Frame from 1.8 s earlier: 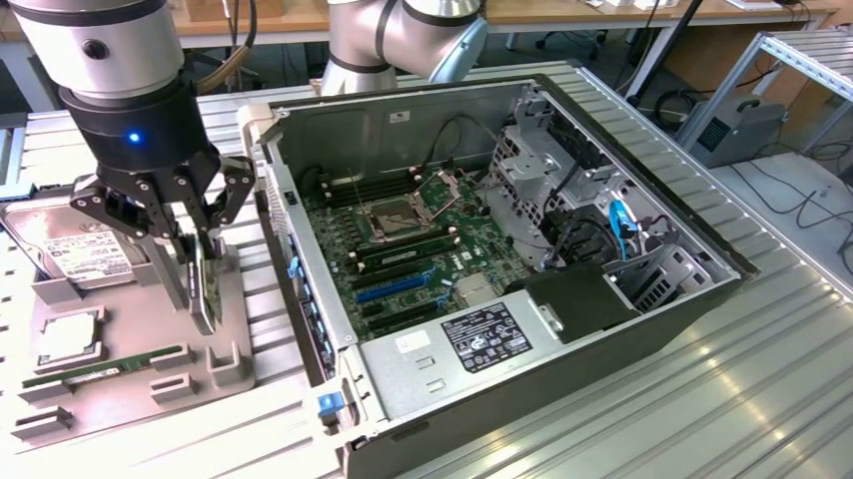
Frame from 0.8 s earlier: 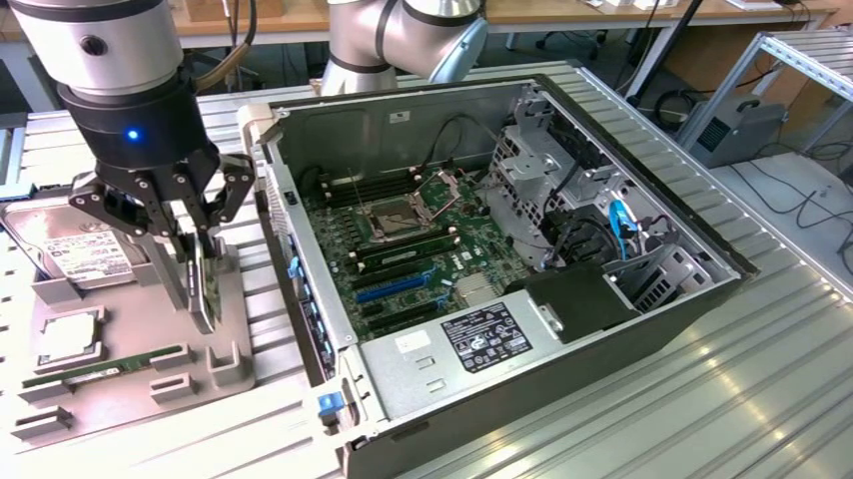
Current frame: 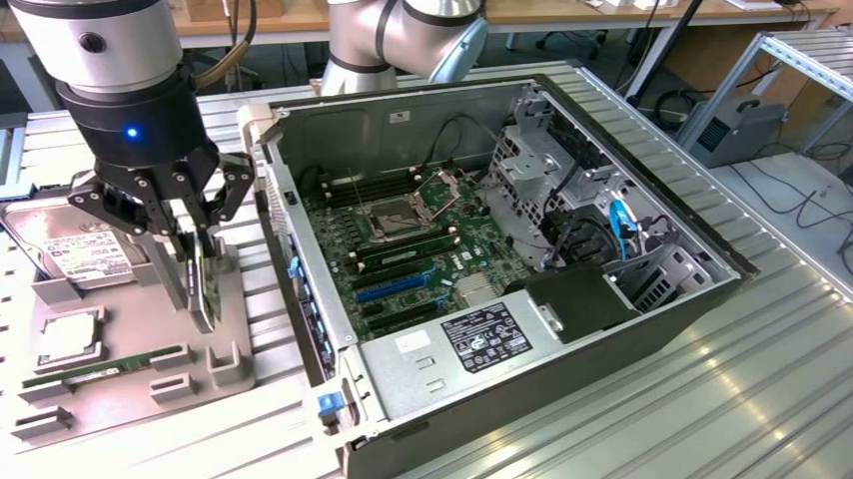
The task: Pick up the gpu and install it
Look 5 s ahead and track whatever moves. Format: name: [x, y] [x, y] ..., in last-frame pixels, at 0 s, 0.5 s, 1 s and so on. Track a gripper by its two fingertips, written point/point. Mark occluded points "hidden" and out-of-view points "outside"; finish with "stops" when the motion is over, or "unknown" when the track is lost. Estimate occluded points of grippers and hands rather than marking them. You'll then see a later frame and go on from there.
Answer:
graphics card: [203, 278] [203, 278] [203, 277] [202, 276] [202, 276] [201, 275] [201, 274] [200, 271] [198, 267] [196, 262] [195, 259]
gripper: [208, 252]/[189, 255] [208, 251]/[188, 255] [207, 250]/[188, 254] [207, 250]/[188, 253] [207, 249]/[187, 252] [207, 248]/[187, 252] [206, 246]/[186, 250] [205, 243]/[185, 246] [202, 235]/[182, 238] stops

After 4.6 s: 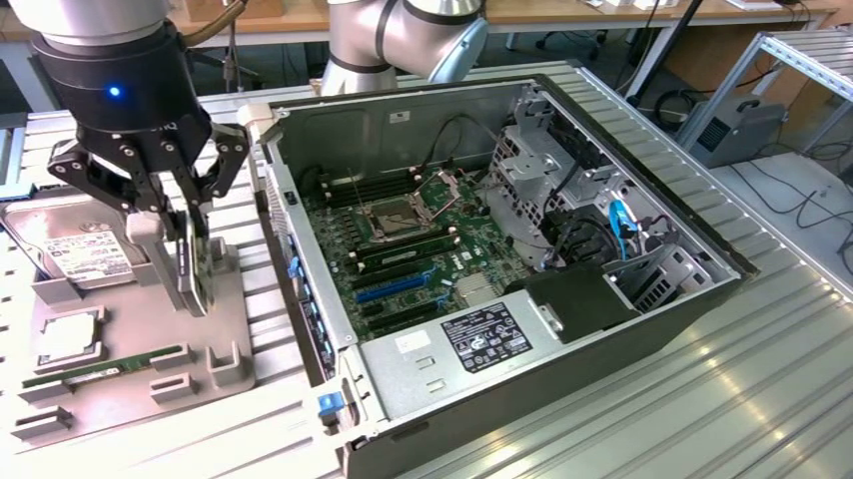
graphics card: [196, 261] [195, 259] [194, 257] [193, 255] [192, 253] [191, 250] [190, 247] [189, 245] [188, 243] stops
gripper: [201, 231]/[180, 234] [200, 228]/[179, 232] [199, 226]/[178, 230] [198, 224]/[177, 227] [197, 221]/[176, 225] [196, 219]/[175, 223] [196, 217]/[174, 220] [195, 214]/[173, 218] [194, 212]/[172, 215] stops

